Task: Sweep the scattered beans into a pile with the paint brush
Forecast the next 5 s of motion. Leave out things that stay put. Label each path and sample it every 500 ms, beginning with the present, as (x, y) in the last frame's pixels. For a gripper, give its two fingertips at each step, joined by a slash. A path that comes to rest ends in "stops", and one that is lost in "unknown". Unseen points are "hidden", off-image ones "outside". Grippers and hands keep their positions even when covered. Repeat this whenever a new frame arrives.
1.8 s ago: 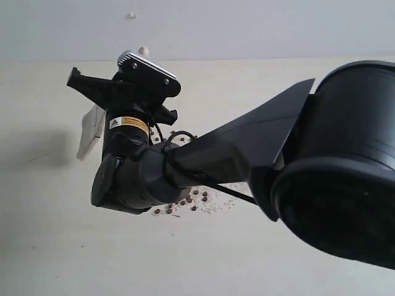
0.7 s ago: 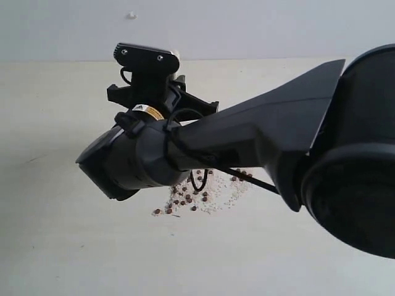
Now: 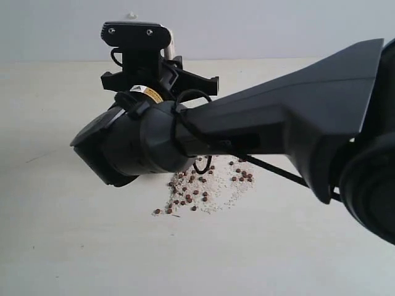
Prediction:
wide wooden paint brush: (154, 111) (142, 83) (162, 101) (183, 103) (187, 92) hidden (167, 88) (152, 138) (148, 182) (189, 164) (208, 148)
brown beans with white grains: (202, 173) (202, 173) (202, 173) (206, 175) (206, 175) (206, 175) (206, 175) (206, 175) (206, 175) (215, 170) (219, 167)
robot's right gripper: (174, 59)/(181, 59) (161, 31)/(168, 33) (173, 56)/(178, 59) (199, 64)/(205, 65) (207, 51)/(213, 53) (195, 6)/(203, 7) (192, 1)/(201, 3) (122, 72)/(131, 70) (126, 131)/(133, 127) (185, 107)/(191, 105) (208, 94)/(214, 92)

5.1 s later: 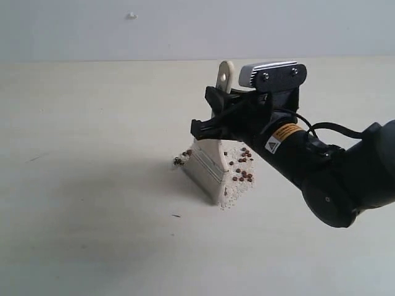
wide wooden paint brush: (210, 146) (210, 123) (184, 124) (202, 135) (209, 120) (187, 112) hidden hidden (257, 57) (252, 67) (246, 77)
brown beans with white grains: (220, 166) (220, 166) (220, 166) (224, 166) hidden (226, 165) (230, 166) stops
robot's right gripper: (206, 90)/(213, 88) (215, 62)/(221, 62) (193, 62)/(201, 63) (209, 88)/(216, 88) (211, 66)/(219, 66) (196, 58)/(203, 60) (222, 69)/(228, 70) (224, 46)/(231, 48) outside (230, 4)/(234, 0) (207, 23)/(209, 20)

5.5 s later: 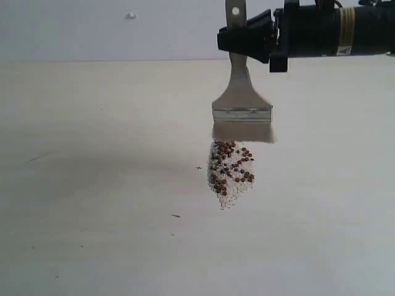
wide wooden paint brush: (241, 88) (251, 143) (252, 146) (237, 150) (222, 155) (220, 143) (222, 123) (231, 111) (251, 117) (271, 124) (282, 126)
brown beans with white grains: (230, 166) (230, 166) (230, 166) (230, 165) (230, 164) (229, 159) (229, 155) stops
robot's right gripper: (216, 41)/(217, 37) (222, 98)/(223, 93) (214, 106)/(214, 100) (192, 141)/(193, 135) (186, 125)/(187, 120) (187, 100)/(189, 95) (186, 92)/(187, 88) (209, 43)/(213, 41) (313, 49)/(321, 51) (302, 76)/(310, 76) (275, 70)/(282, 71)

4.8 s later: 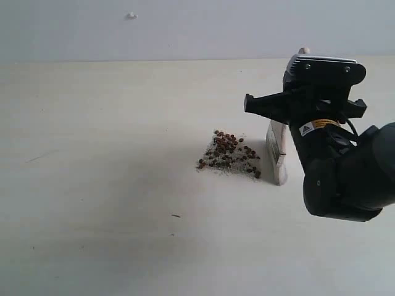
wide wooden paint brush: (283, 128) (281, 123) (278, 117) (276, 111) hidden hidden (275, 136) (269, 143) (263, 150) (264, 142) (272, 115)
robot's right gripper: (286, 74)/(293, 74) (261, 64)/(268, 65) (262, 55)/(269, 55) (287, 55)/(295, 56) (287, 82)/(295, 84) (280, 76)/(288, 77) (277, 88)/(285, 88) (277, 94)/(284, 96) (284, 95)/(290, 98) (283, 92)/(290, 95) (292, 59)/(300, 62)

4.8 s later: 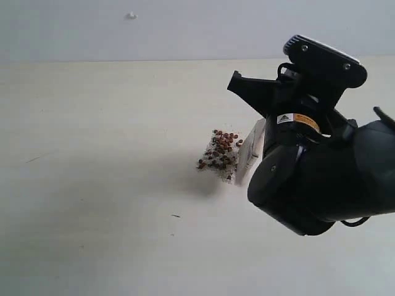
wide wooden paint brush: (267, 129) (280, 92) (259, 66) (242, 68) (233, 82) (234, 88) (234, 92) (240, 82) (256, 84) (279, 78) (291, 81)
robot's right gripper: (287, 73)/(295, 76) (294, 31)/(302, 33) outside (224, 37)/(226, 34) (216, 41)/(218, 38) (217, 44)/(219, 41) (215, 56)/(216, 54) (217, 38)/(219, 35) (249, 46)/(251, 43) (272, 2)/(274, 0) (280, 40)/(282, 38)

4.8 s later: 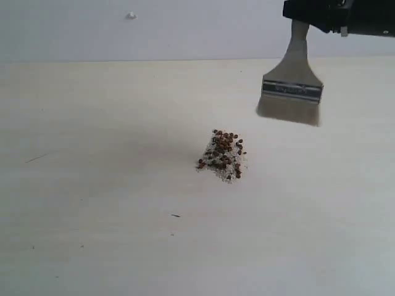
wide wooden paint brush: (294, 65) (286, 104) (248, 149) (243, 132) (241, 121) (241, 137) (235, 132) (234, 122) (233, 112) (222, 112) (205, 118)
robot's right gripper: (282, 9)/(284, 9) (263, 54)/(266, 50) (218, 110)/(219, 105) (215, 94)/(216, 89) (214, 81)/(216, 77) (214, 97)/(216, 93) (211, 91)/(213, 87) (211, 88)/(213, 85) (212, 71)/(214, 67) (221, 54)/(224, 53) (200, 67)/(205, 67)

